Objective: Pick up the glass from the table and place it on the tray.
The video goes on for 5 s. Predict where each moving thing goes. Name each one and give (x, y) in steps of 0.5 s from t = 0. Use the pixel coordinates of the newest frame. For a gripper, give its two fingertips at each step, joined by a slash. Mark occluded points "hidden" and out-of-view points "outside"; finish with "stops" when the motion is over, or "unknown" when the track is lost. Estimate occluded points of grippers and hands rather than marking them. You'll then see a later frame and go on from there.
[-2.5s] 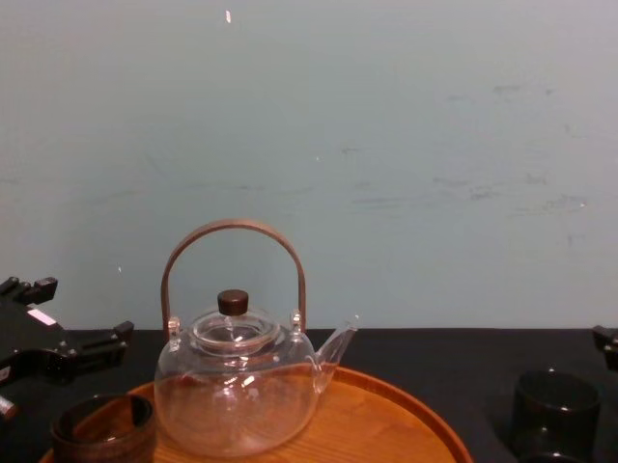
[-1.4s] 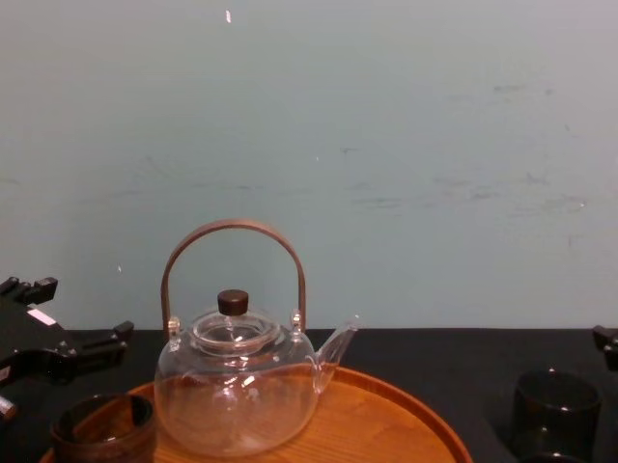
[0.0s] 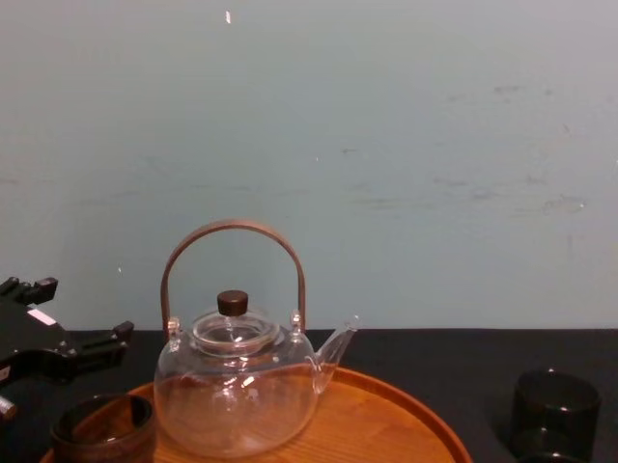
dark tinted glass: (553, 461) (553, 461) (553, 461) (553, 461) (553, 461) (553, 461) (553, 461) (553, 461) (554, 461) (555, 461) (549, 432)
right gripper: outside outside outside outside outside outside outside (550, 461)/(594, 461) (545, 461)/(586, 461) (537, 461)/(576, 461) (519, 446)/(563, 410)

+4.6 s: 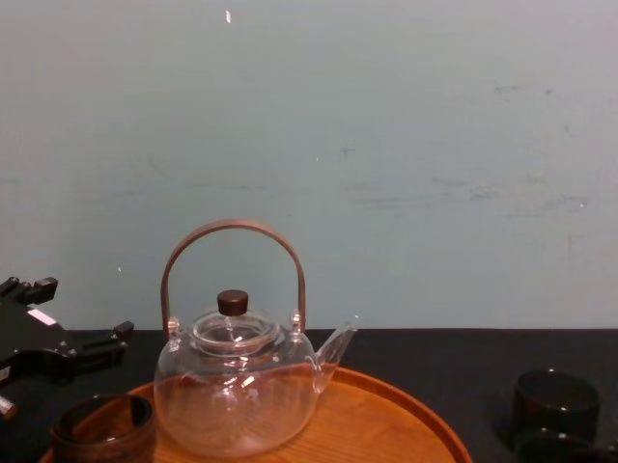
dark tinted glass: (555, 461) (547, 424) (477, 414) (430, 426) (392, 443) (354, 460) (347, 461) stops
right gripper: (536, 461)/(575, 461) (515, 442)/(560, 397) (442, 440)/(485, 382) (399, 447)/(439, 397) (366, 454)/(402, 418) (333, 461)/(366, 439) (326, 461)/(360, 450) (326, 461)/(361, 458) (324, 461)/(362, 461) (340, 461)/(380, 459) (387, 461)/(420, 450)

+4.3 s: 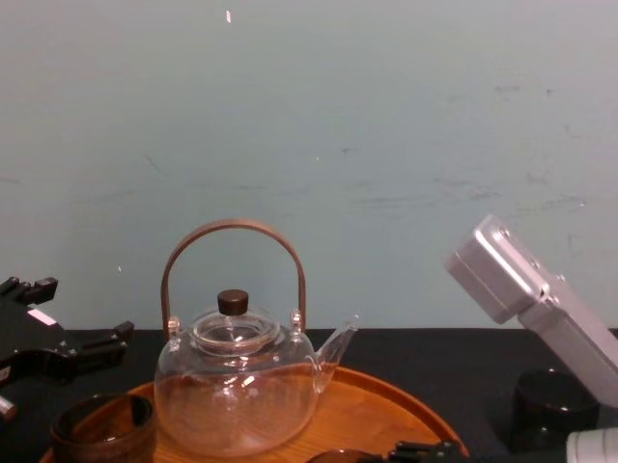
right gripper: (322, 461)/(364, 461) (368, 461)/(404, 454) (415, 461)/(443, 444) (472, 461)/(495, 437) (574, 461)/(593, 437) (577, 455)/(616, 412) (559, 440)/(614, 406) (542, 428)/(604, 402) (525, 424)/(585, 398) (509, 422)/(567, 396) (508, 419)/(565, 395)

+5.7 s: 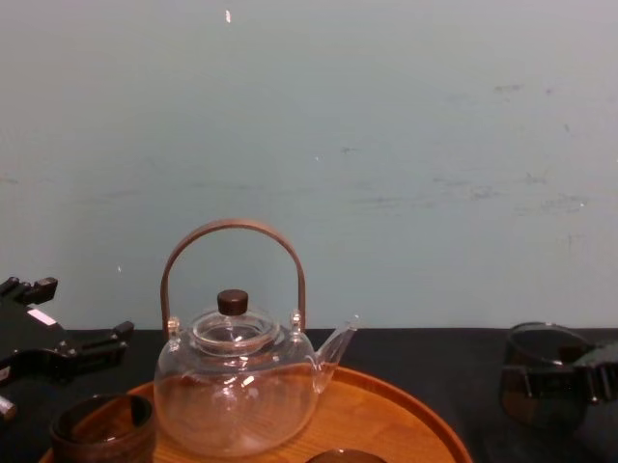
dark tinted glass: (546, 376) (514, 362) (455, 374) (411, 388) (393, 404) (386, 419) stops
right gripper: (506, 379)/(562, 355) (474, 368)/(529, 339) (418, 382)/(469, 349) (374, 396)/(423, 363) (356, 415)/(407, 380) (350, 430)/(399, 395) (349, 433)/(398, 399) (350, 442)/(405, 399) (351, 446)/(410, 398) (364, 439)/(419, 394) (408, 427)/(457, 388)

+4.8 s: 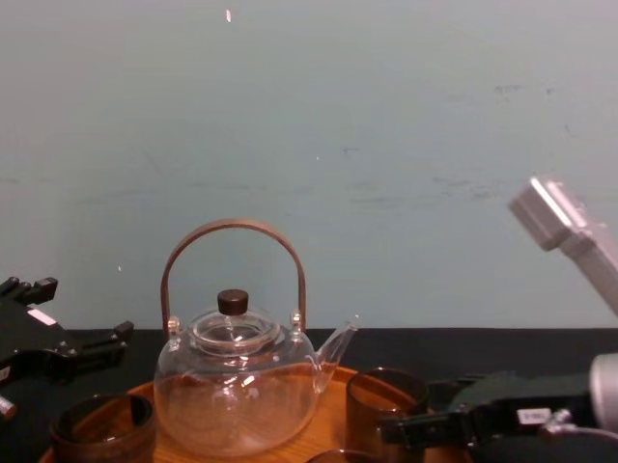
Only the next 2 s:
right gripper: (384, 430)/(433, 392) (448, 417)/(498, 380) (522, 385)/(578, 357) (564, 363)/(616, 336) (576, 369)/(616, 340)

